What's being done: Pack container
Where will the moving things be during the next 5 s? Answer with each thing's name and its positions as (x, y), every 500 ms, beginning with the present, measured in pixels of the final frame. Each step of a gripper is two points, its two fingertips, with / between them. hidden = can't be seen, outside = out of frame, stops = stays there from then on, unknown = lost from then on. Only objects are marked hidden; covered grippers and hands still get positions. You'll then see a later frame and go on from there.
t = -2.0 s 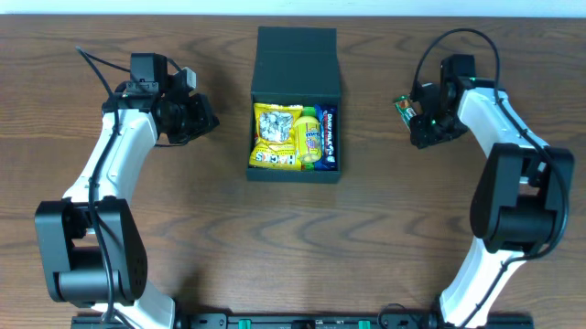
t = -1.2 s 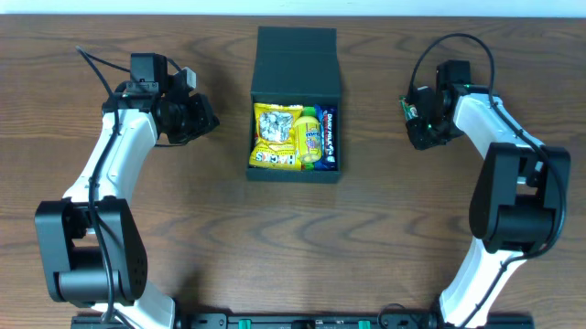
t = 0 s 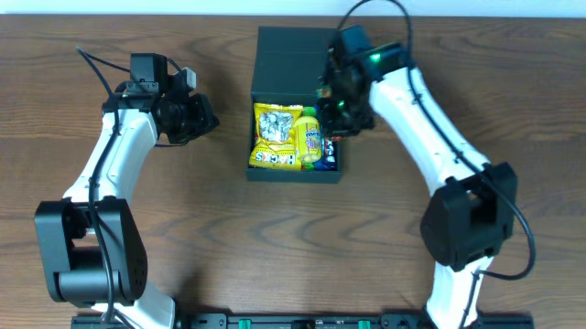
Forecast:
red and green candy bar: (330, 116) (328, 121) (327, 125) (325, 130) (324, 130) (323, 131) (321, 127) (319, 109) (300, 97) (292, 102) (293, 108)
left gripper: (217, 120)/(215, 124) (218, 120)/(216, 124) (218, 120)/(216, 124) (219, 120)/(217, 124) (219, 120)/(218, 124) (220, 120)/(218, 124) (220, 120)/(218, 124) (216, 119)/(214, 124) (188, 109)/(186, 113) (176, 100)/(174, 104) (173, 78)/(172, 83)
right gripper: (325, 126)/(337, 123) (324, 127)/(335, 124) (322, 127)/(334, 125) (320, 128)/(332, 126) (319, 133)/(331, 130) (317, 136)/(329, 133) (315, 134)/(327, 130) (316, 119)/(327, 112) (307, 108)/(312, 97) (301, 111)/(305, 99) (334, 98)/(340, 92)

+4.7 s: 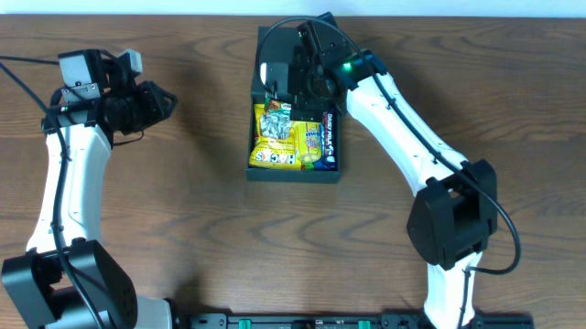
dark green box with hinged lid: (295, 106) (295, 106) (295, 106) (292, 106) (286, 105) (285, 103) (290, 95) (296, 101) (300, 122) (298, 137) (298, 137)
left gripper: (177, 98)/(175, 102) (175, 68)/(174, 73) (219, 72)/(217, 76) (232, 72)/(230, 76) (233, 80)/(231, 84) (231, 73)/(230, 77) (239, 59)/(238, 65) (246, 48)/(246, 54) (246, 61)/(246, 68) (227, 66)/(226, 73) (223, 110)/(221, 117)
right gripper: (301, 115)/(305, 102) (356, 88)/(362, 85) (368, 85)/(368, 80) (338, 87)/(338, 82) (327, 77)/(326, 71) (327, 77)/(326, 67) (339, 75)/(339, 56) (354, 75)/(355, 49) (357, 91)/(354, 73) (360, 93)/(359, 88) (362, 121)/(362, 115)

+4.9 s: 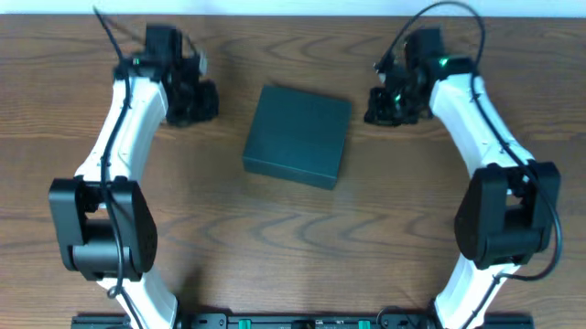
left gripper: (217, 102)/(215, 110) (246, 142)/(244, 147) (248, 153)/(247, 159) (225, 167)/(226, 172) (210, 172)/(231, 186) (208, 173)/(228, 186) (183, 203)/(194, 236) (191, 216)/(198, 254) (198, 220)/(203, 258) stops
right gripper: (365, 120)/(365, 114) (349, 126)/(349, 119) (357, 146)/(357, 137) (395, 204)/(391, 189) (405, 281)/(388, 234) (404, 281)/(387, 234) (404, 281)/(386, 234) (404, 281)/(386, 234) (404, 281)/(386, 234) (412, 270)/(403, 224) (421, 257)/(423, 212)

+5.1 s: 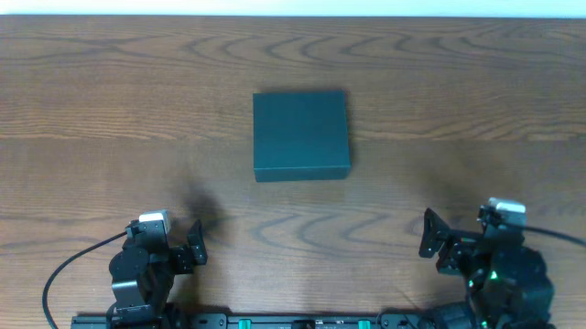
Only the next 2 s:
right gripper: (423, 254)/(428, 209) (405, 269)/(407, 229) (399, 272)/(401, 233) stops

